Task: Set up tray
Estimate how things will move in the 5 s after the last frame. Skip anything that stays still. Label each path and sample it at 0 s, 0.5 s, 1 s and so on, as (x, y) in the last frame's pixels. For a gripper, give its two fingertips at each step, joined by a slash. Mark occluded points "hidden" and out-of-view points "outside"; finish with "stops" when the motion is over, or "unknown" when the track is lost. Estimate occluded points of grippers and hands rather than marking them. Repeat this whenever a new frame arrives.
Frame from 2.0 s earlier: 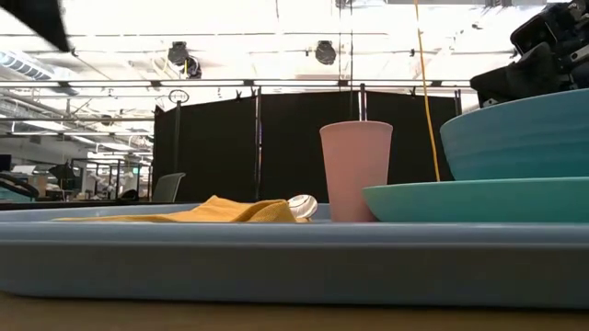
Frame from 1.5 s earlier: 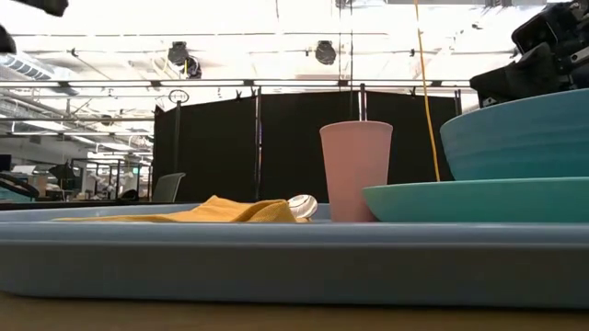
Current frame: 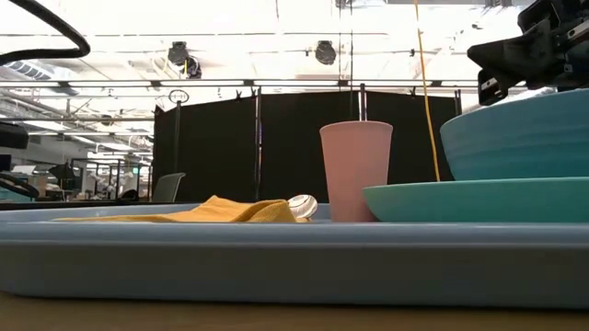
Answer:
fork with pink handle: hidden hidden hidden (53, 83) (186, 139) (210, 175) (202, 204) (205, 214) stops
robot's left gripper: outside outside outside outside (223, 133)/(222, 133) (252, 173)/(248, 173) (233, 201)/(231, 201) (233, 227)/(226, 228) (268, 169)/(230, 180) (96, 69)/(11, 42) outside
robot's right gripper: (473, 59)/(473, 59) (473, 59)/(473, 59) (468, 65)/(468, 65) (468, 67)/(468, 67) stops

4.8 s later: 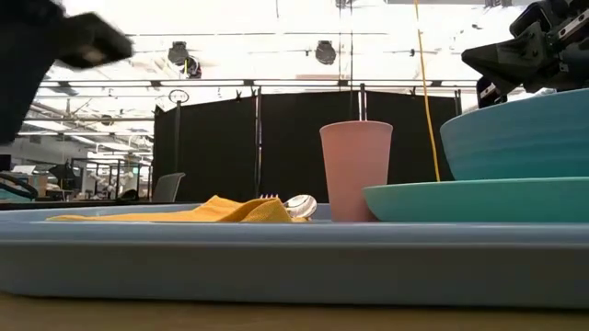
knife with cream handle: hidden hidden hidden hidden (103, 48) (146, 123) (166, 185) (160, 218) (163, 218) (165, 217) (168, 217)
robot's left gripper: outside outside outside outside outside (185, 139)/(175, 140) (202, 181)/(193, 182) (189, 223)/(179, 224) (212, 228)/(174, 232) (202, 184)/(156, 193) outside
robot's right gripper: (467, 71)/(467, 71) (467, 71)/(467, 71) (467, 71)/(467, 71) (467, 71)/(467, 71) (467, 71)/(467, 71) (467, 73)/(467, 73) (466, 76)/(466, 76) (466, 76)/(466, 76) (466, 76)/(466, 76) (466, 75)/(466, 75) (464, 87)/(464, 87)

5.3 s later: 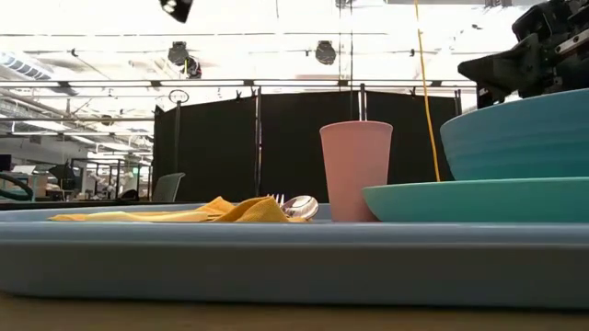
robot's left gripper: outside outside (153, 16)/(153, 16) (154, 48)/(154, 48) (146, 67)/(146, 67) (146, 86)/(146, 86) (141, 86)/(139, 84) stops
robot's right gripper: (464, 83)/(464, 83) (464, 70)/(464, 70) (469, 56)/(469, 56) (469, 60)/(469, 60) (471, 61)/(471, 61) stops

